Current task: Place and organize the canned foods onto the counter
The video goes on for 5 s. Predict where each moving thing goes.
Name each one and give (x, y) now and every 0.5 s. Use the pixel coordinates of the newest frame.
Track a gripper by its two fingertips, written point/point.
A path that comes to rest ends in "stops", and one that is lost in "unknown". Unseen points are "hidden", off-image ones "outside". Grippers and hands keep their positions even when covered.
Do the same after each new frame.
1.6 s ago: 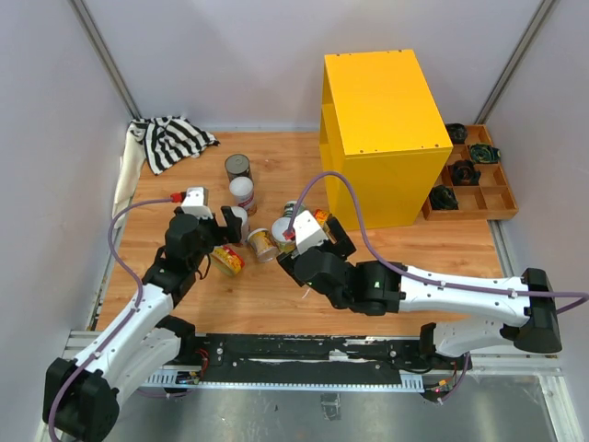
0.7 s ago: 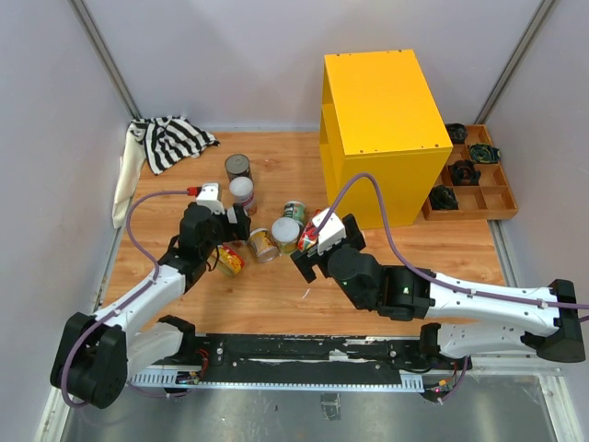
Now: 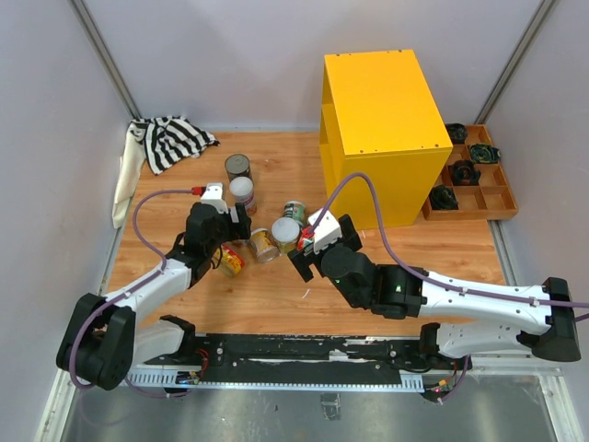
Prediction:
tall white-lidded can: (238, 227) (238, 227) (237, 222) (237, 197) (260, 151) (310, 119) (339, 121) (347, 122) (352, 124) (356, 119) (360, 116)
robot's left gripper: (223, 218)/(250, 218) (228, 218)/(250, 219) (225, 220)/(247, 221) (220, 189)/(244, 192) (249, 135)/(274, 143) (304, 92)/(328, 108) (334, 100)/(355, 120) (345, 99)/(364, 120) (351, 102)/(369, 123) (355, 97)/(373, 118) (358, 92)/(378, 110)
robot's right gripper: (298, 249)/(331, 227) (300, 250)/(331, 228) (302, 248)/(334, 227) (307, 243)/(340, 222) (313, 213)/(350, 190) (321, 182)/(360, 151) (327, 155)/(365, 125) (327, 143)/(365, 115) (329, 133)/(365, 108) (338, 127)/(365, 109) (343, 125)/(370, 108)

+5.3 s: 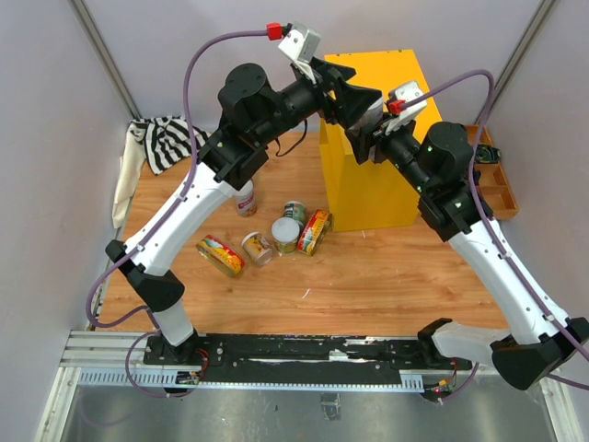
tall white-lidded can: (367, 121) (386, 112) (396, 77) (399, 59) (397, 51) (396, 45) stops
robot's left gripper: (355, 72)/(380, 90) (336, 73)/(366, 88) (287, 103)/(317, 110) (255, 137)/(283, 139) (243, 151)/(270, 151) (240, 165)/(267, 162) (224, 179)/(253, 171) (227, 193)/(256, 184) (228, 197)/(257, 189) (228, 192)/(254, 185) (235, 187)/(255, 184)
robot's right gripper: (348, 128)/(374, 114) (368, 115)/(394, 106) (378, 79)/(403, 75) (382, 60)/(407, 56) (379, 48)/(404, 43) (380, 43)/(405, 40) (374, 53)/(408, 49) (382, 51)/(418, 48) (373, 57)/(410, 54) (370, 64)/(410, 60) (367, 83)/(407, 77)

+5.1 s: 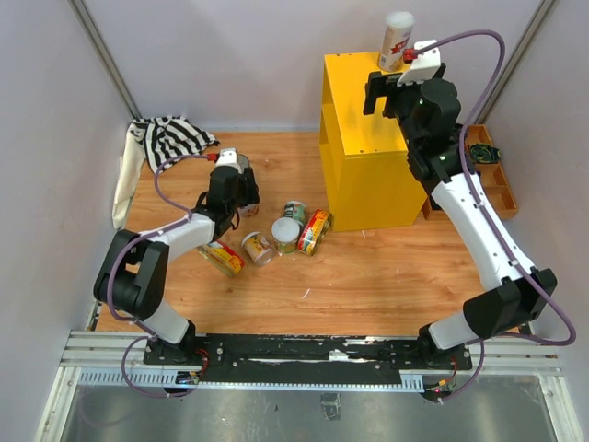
tall white-lidded can: (246, 196) (261, 191) (279, 184) (296, 181) (310, 185) (316, 188) (322, 172) (330, 147) (339, 116) (355, 77) (357, 66)
robot's left gripper: (236, 188)/(256, 186) (246, 184)/(266, 187) (272, 167)/(288, 179) (291, 160)/(298, 178) (310, 172)/(311, 192) (318, 172)/(318, 193) (311, 155)/(320, 185) (272, 117)/(298, 138) (236, 130)/(270, 134) (235, 144)/(268, 145) (235, 147)/(269, 150)
robot's right gripper: (367, 84)/(407, 78) (364, 106)/(406, 93) (341, 172)/(370, 143) (317, 220)/(331, 183) (308, 217)/(322, 178) (301, 210)/(310, 183) (302, 210)/(311, 183) (305, 201)/(318, 176) (319, 126)/(342, 105) (339, 79)/(365, 67) (342, 69)/(367, 61)

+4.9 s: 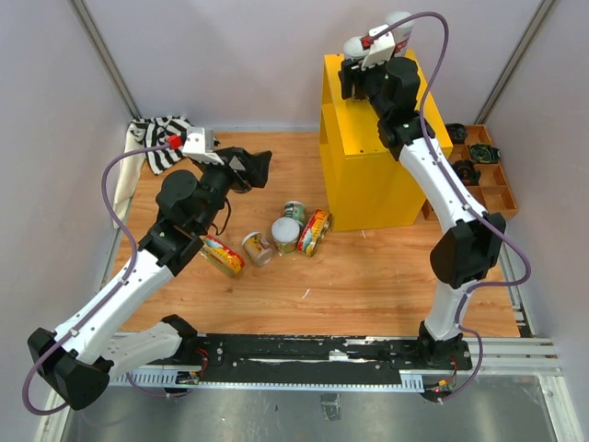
tall white-lidded can: (356, 68) (359, 58) (361, 50) (361, 48) stops
robot's right gripper: (341, 71)/(365, 62) (344, 60)/(369, 53) (346, 51)/(370, 47) (344, 50)/(373, 45) (345, 48)/(378, 43) (352, 48)/(387, 43) (355, 56)/(386, 51) (355, 57)/(380, 52) (352, 55)/(376, 51) (350, 49)/(372, 45) (346, 61)/(377, 54)

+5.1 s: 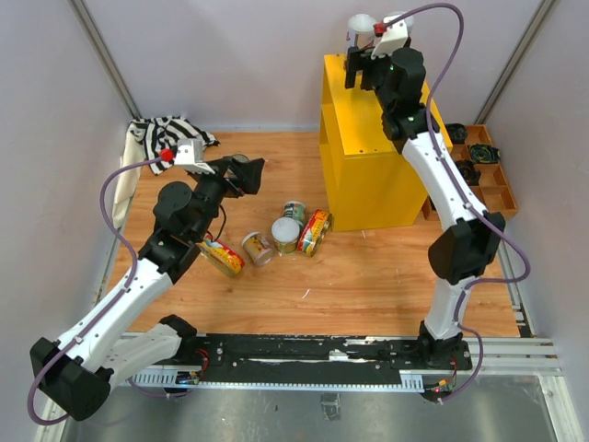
robot's left gripper: (230, 158)/(261, 158) (231, 185)/(259, 179) (225, 216)/(249, 203) (219, 222)/(243, 207) (217, 227)/(240, 211) (211, 227)/(234, 211) (205, 227)/(228, 210) (207, 221)/(228, 204) stops
robot's right gripper: (346, 62)/(378, 55) (324, 105)/(360, 89) (292, 204)/(318, 180) (281, 235)/(307, 213) (268, 233)/(293, 212) (257, 213)/(284, 195) (241, 193)/(266, 176) (238, 180)/(261, 164) (232, 180)/(254, 164) (228, 177)/(249, 161) (230, 178)/(245, 165)

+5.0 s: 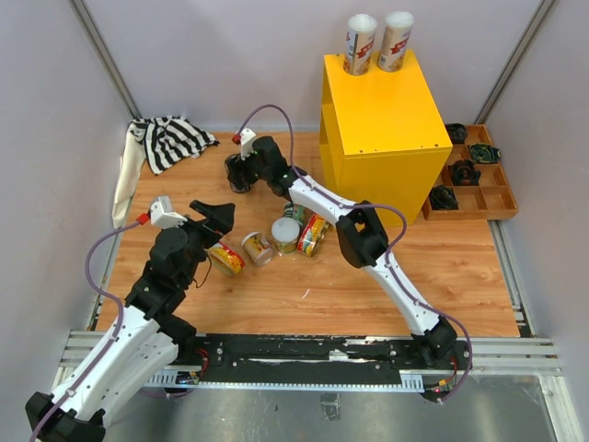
dark metal can: (239, 173) (246, 180) (247, 171) (266, 144) (296, 110) (349, 87) (389, 78) (402, 77) (405, 74) (406, 71) (408, 68)
robot's left gripper: (211, 218)/(231, 203) (203, 222)/(222, 206) (200, 227)/(218, 210) (200, 227)/(217, 210) (207, 224)/(227, 208) (211, 219)/(232, 205) (218, 214)/(238, 201) (219, 210)/(240, 197) (224, 206)/(245, 194) (227, 201)/(249, 189) (227, 200)/(249, 188)
robot's right gripper: (230, 178)/(245, 165) (238, 186)/(253, 172) (236, 179)/(252, 161) (247, 151)/(266, 131) (278, 117)/(304, 95) (345, 85)/(377, 71) (374, 75)/(407, 68) (393, 72)/(424, 69) (396, 69)/(426, 68) (396, 63)/(426, 63) (398, 61)/(427, 62)

